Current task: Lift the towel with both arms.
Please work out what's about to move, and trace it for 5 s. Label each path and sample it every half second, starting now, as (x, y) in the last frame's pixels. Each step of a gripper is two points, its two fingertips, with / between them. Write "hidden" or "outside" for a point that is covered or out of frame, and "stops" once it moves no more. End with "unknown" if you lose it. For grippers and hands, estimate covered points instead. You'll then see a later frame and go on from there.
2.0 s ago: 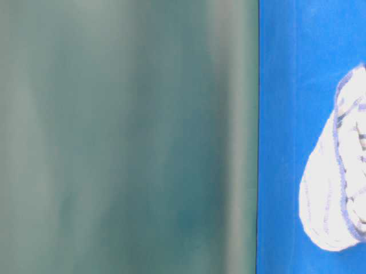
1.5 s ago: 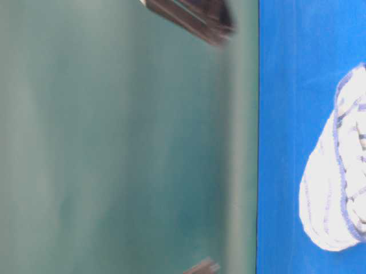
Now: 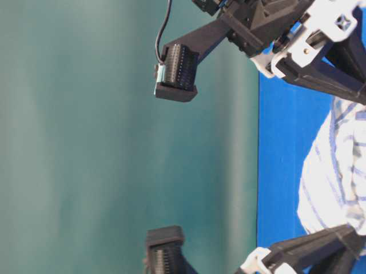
white towel with blue stripes: (340, 168) (216, 166) (132, 170) (73, 178) (99, 182) (252, 179) (345, 177) (345, 177) (345, 177) (331, 176) (263, 175)
left gripper: (360, 234)/(364, 244) (198, 227)/(200, 234) outside outside outside outside (220, 227)/(232, 249) (327, 228)/(343, 249) (351, 221)/(365, 244) (330, 219)/(340, 225) (243, 214)/(246, 219)
right gripper: (365, 102)/(365, 93) (198, 100)/(200, 93) outside outside outside outside (225, 92)/(238, 79) (342, 107)/(344, 87) (365, 111)/(365, 93) (339, 118)/(340, 109) (245, 126)/(247, 119)

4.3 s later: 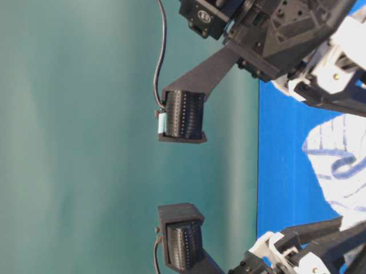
white towel with blue stripes: (345, 177) (313, 175) (145, 176) (53, 170) (46, 167) (139, 171) (300, 179) (337, 182) (337, 183) (337, 184) (337, 188)
left gripper: (352, 221)/(365, 228) (301, 215)/(306, 220) (112, 215)/(114, 221) outside outside outside (77, 212)/(79, 217) (184, 224)/(197, 240) (299, 232)/(316, 260) (350, 235)/(365, 260) (351, 240)/(365, 249)
right gripper: (365, 113)/(365, 103) (303, 125)/(305, 118) (120, 120)/(123, 114) outside outside outside (74, 107)/(82, 100) (198, 111)/(206, 103) (318, 126)/(320, 110) (365, 136)/(365, 118) (365, 141)/(365, 130)

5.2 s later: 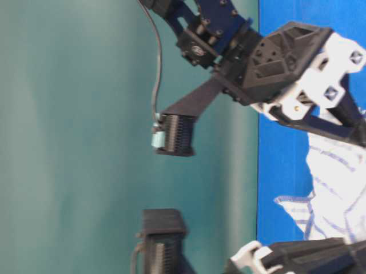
white towel with blue stripes: (336, 191) (269, 189) (136, 186) (83, 183) (58, 180) (326, 127) (338, 134) (339, 134) (339, 134) (332, 138) (322, 144)
left gripper: (352, 243)/(365, 247) (218, 244)/(221, 255) (48, 237)/(51, 252) outside outside outside (97, 233)/(87, 264) (215, 203)/(209, 241) (336, 172)/(335, 217) (346, 167)/(346, 203) (319, 171)/(319, 191)
right gripper: (365, 144)/(365, 136) (216, 126)/(219, 118) (60, 109)/(64, 102) outside outside outside (87, 77)/(93, 68) (209, 62)/(213, 50) (335, 47)/(335, 30) (350, 50)/(350, 36) (329, 60)/(331, 49)

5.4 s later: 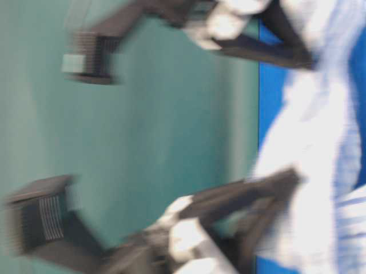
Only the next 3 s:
white towel with blue stripes: (315, 148) (208, 164) (101, 180) (98, 149) (159, 89) (259, 66) (336, 66)
left gripper: (297, 174)/(297, 182) outside outside outside outside outside (39, 253)/(41, 258)
right gripper: (311, 67)/(314, 60) outside outside outside outside outside (14, 104)/(26, 96)

